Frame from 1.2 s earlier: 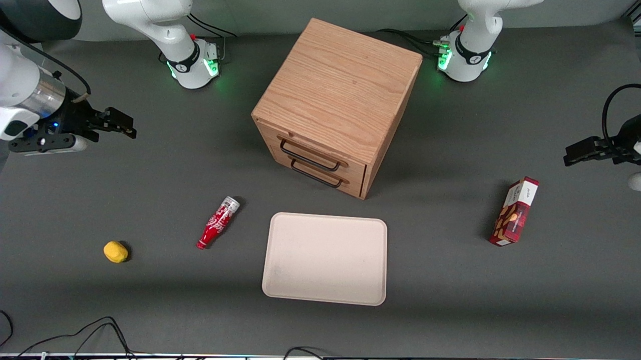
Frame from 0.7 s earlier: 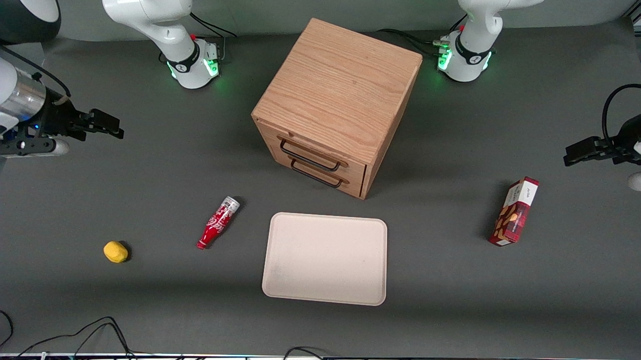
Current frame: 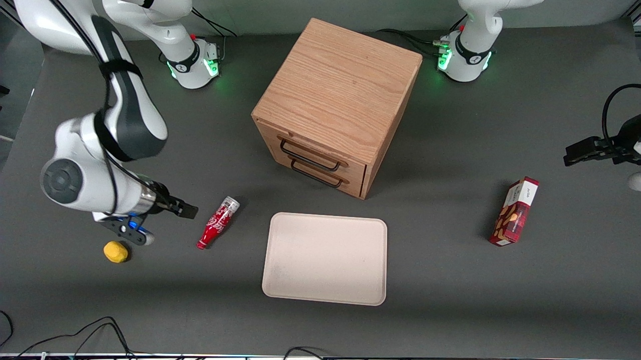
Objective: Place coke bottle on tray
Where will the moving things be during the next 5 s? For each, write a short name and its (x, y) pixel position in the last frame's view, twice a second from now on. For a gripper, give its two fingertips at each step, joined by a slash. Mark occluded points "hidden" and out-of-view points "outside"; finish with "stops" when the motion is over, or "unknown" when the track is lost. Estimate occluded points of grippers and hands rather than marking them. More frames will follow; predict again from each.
red coke bottle: (218, 222) (218, 222) (218, 222) (218, 222) (219, 222) (208, 217) (171, 191) (133, 168) (165, 197) (237, 247) (262, 255)
gripper: (171, 197)/(197, 211) (203, 207)/(224, 222) (211, 212)/(231, 227) (212, 213)/(231, 227) (217, 216)/(228, 225) (213, 216)/(224, 224) (173, 187)/(189, 195) (112, 152)/(132, 158) (157, 185)/(177, 189) (234, 242)/(252, 243) (257, 250)/(273, 250)

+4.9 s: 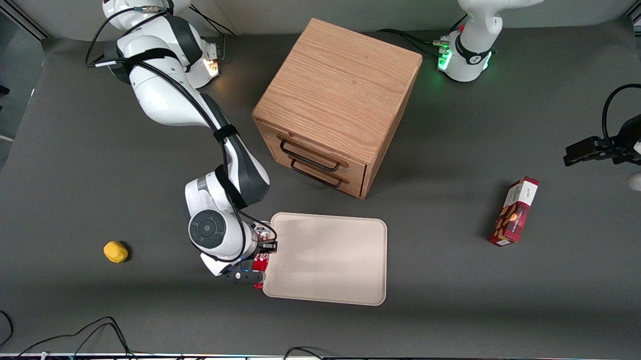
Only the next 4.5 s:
red coke bottle: (261, 255) (266, 255) (271, 255) (275, 255) stops
gripper: (254, 249)/(271, 249) (267, 249)/(283, 250) (268, 249)/(284, 250) (268, 249)/(283, 250) (261, 249)/(288, 250) (261, 249)/(288, 250) (261, 249)/(288, 251) (234, 241)/(264, 244) (156, 201)/(191, 202) (98, 138)/(134, 137)

